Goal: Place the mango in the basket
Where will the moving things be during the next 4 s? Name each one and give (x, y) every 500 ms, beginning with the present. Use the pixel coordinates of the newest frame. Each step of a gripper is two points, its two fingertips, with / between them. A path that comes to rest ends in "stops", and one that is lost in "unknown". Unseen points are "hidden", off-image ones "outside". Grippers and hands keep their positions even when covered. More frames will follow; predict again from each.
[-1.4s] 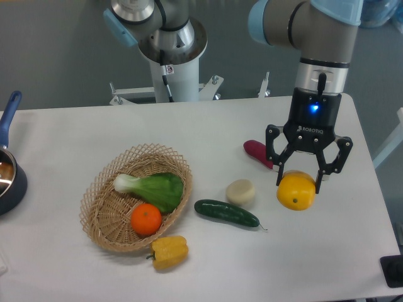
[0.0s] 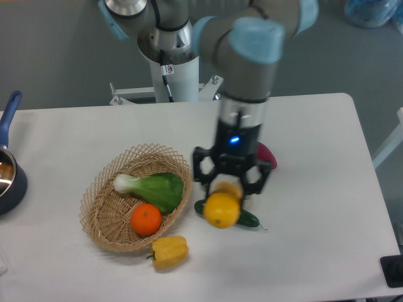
yellow mango: (224, 205) (162, 194) (119, 200) (103, 207) (102, 213) (106, 216) (109, 215) stops
gripper: (232, 207)/(216, 204) (167, 192)/(154, 188) (123, 201)/(110, 197) (109, 208)/(95, 204) (109, 215)/(94, 210) (112, 220)/(94, 215) (124, 217)/(88, 206) (193, 205)/(152, 198) (285, 143)/(242, 134)

